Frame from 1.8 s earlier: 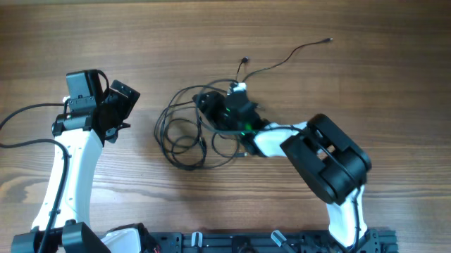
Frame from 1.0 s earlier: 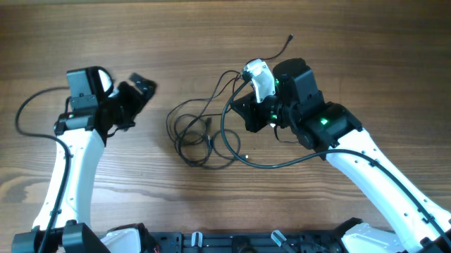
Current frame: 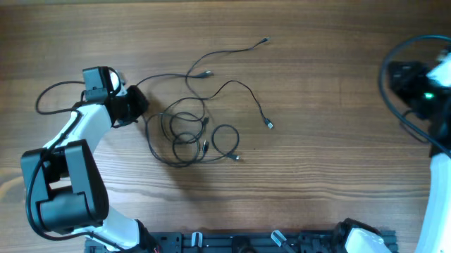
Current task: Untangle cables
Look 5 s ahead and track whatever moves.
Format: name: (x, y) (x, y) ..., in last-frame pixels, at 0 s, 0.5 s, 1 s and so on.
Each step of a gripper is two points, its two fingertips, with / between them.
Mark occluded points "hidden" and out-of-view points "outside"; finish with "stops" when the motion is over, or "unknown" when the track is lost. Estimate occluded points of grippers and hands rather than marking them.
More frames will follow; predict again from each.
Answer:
long thin black cable: (211, 98) (239, 95) (266, 92) (302, 95) (306, 96) (302, 93) (289, 91) (276, 89) (290, 90) (321, 94) (349, 97)
thick black cable: (182, 126) (181, 115) (180, 104) (192, 108) (215, 117) (221, 116) (220, 115) (219, 115) (213, 109) (204, 99) (196, 98)
thin black USB cable: (204, 137) (214, 127) (224, 118) (253, 104) (257, 104) (253, 103) (246, 100) (239, 98) (233, 94) (229, 89) (229, 87)
robot's left gripper: (149, 103)/(149, 103) (193, 78)/(193, 78) (154, 88)/(154, 88) (74, 86)/(74, 86) (193, 81)/(214, 74) (222, 74)/(249, 78) (251, 89)/(270, 102) (193, 89)/(193, 89) (194, 91)/(194, 91) (193, 92)/(193, 92) (140, 101)/(140, 100)
robot's right gripper: (384, 65)/(390, 70) (231, 96)/(250, 122) (295, 85)/(295, 85) outside (378, 87)/(378, 87) (383, 108)/(383, 108) (378, 114)/(378, 114) (338, 104)/(339, 105) (237, 106)/(244, 104) (249, 107)/(249, 107) (416, 64)/(416, 64)

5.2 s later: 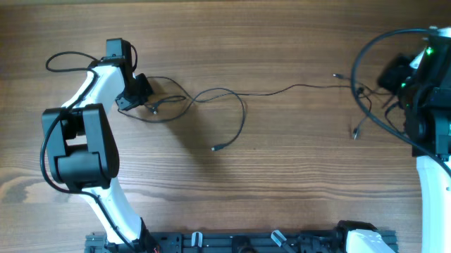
long thin black cable: (356, 98) (321, 48) hidden (443, 130) (443, 137) (443, 149) (440, 153) (437, 155) stops
thick black cable: (194, 111) (194, 111) (194, 111) (195, 113) (195, 115) (194, 118) (189, 113) (187, 109) (184, 105) (180, 100) (190, 95)
thin black USB cable: (236, 93) (211, 130) (211, 130) (211, 131) (211, 131) (211, 130) (210, 132) stops
robot's left gripper: (144, 101)/(144, 101) (145, 101)/(145, 101) (149, 102)/(152, 101) (161, 92)/(176, 86) (159, 89)/(191, 81) (143, 86)/(171, 67) (134, 73)/(134, 72) (155, 61)/(156, 60) (137, 65)/(137, 65) (162, 72)/(163, 72) (181, 85)/(181, 85)
robot's right gripper: (399, 61)/(399, 62) (362, 14)/(362, 14) outside outside (442, 121)/(440, 155) (313, 68)/(337, 88) (203, 108)/(229, 95) (196, 89)/(216, 109) (214, 90)/(214, 91) (202, 99)/(203, 97) (197, 89)/(197, 85)

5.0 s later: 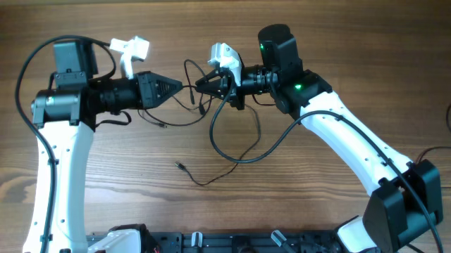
thick black cable: (190, 95) (278, 74) (366, 53) (426, 63) (423, 63) (424, 62) stops
robot's left gripper: (181, 85)/(181, 85) (179, 86)/(191, 86) (158, 86)/(185, 85) stops
robot's right gripper: (197, 89)/(197, 85) (198, 80)/(198, 80) (356, 9)/(357, 9) outside (419, 40)/(420, 40) outside (389, 51)/(421, 57) (408, 49)/(436, 76) (287, 81)/(310, 101) (214, 146)/(241, 167) (197, 152)/(197, 153)

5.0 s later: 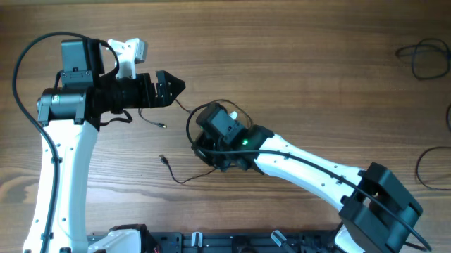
thin black USB cable: (204, 135) (203, 135) (203, 135) (203, 135) (203, 135) (203, 135) (203, 135) (203, 134) (198, 125) (266, 74) (282, 68)
robot's right gripper: (197, 152)/(197, 153) (195, 122)/(195, 122) (259, 49)/(269, 56) (207, 128)/(228, 156) (185, 147)/(205, 173) (211, 130)/(234, 153) (207, 145)/(231, 170) (195, 155)/(216, 181) (199, 159)/(199, 159) (312, 74)/(312, 75) (279, 59)/(279, 59)

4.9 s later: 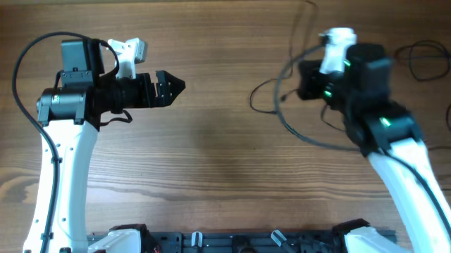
thin black USB cable: (285, 70) (271, 60) (256, 50) (270, 46) (303, 46) (340, 44) (349, 50) stops
robot's right gripper: (296, 64)/(297, 64) (260, 64)/(276, 65) (257, 53)/(287, 52) (251, 60)/(279, 52) (277, 35)/(277, 35) (357, 26)/(357, 26) (342, 36)/(370, 49) (376, 43)/(417, 60) (383, 165)/(430, 179) (374, 148)/(419, 161) (350, 122)/(389, 126)

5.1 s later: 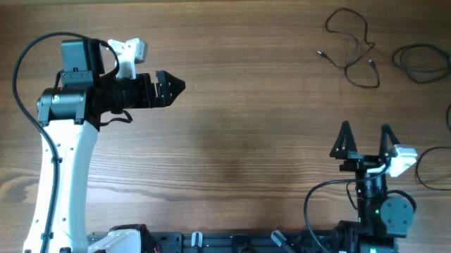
robot's left gripper: (155, 87)/(184, 85) (155, 87)/(184, 85) (155, 87)/(184, 85) (155, 87)/(184, 85) (155, 87)/(183, 85) (154, 110)/(186, 120) (140, 133)/(174, 142) (130, 132)/(166, 137) (128, 133)/(163, 135) (129, 132)/(167, 137) (129, 132)/(166, 137)
robot's right gripper: (346, 122)/(383, 125) (341, 123)/(377, 126) (332, 128)/(369, 129) stops

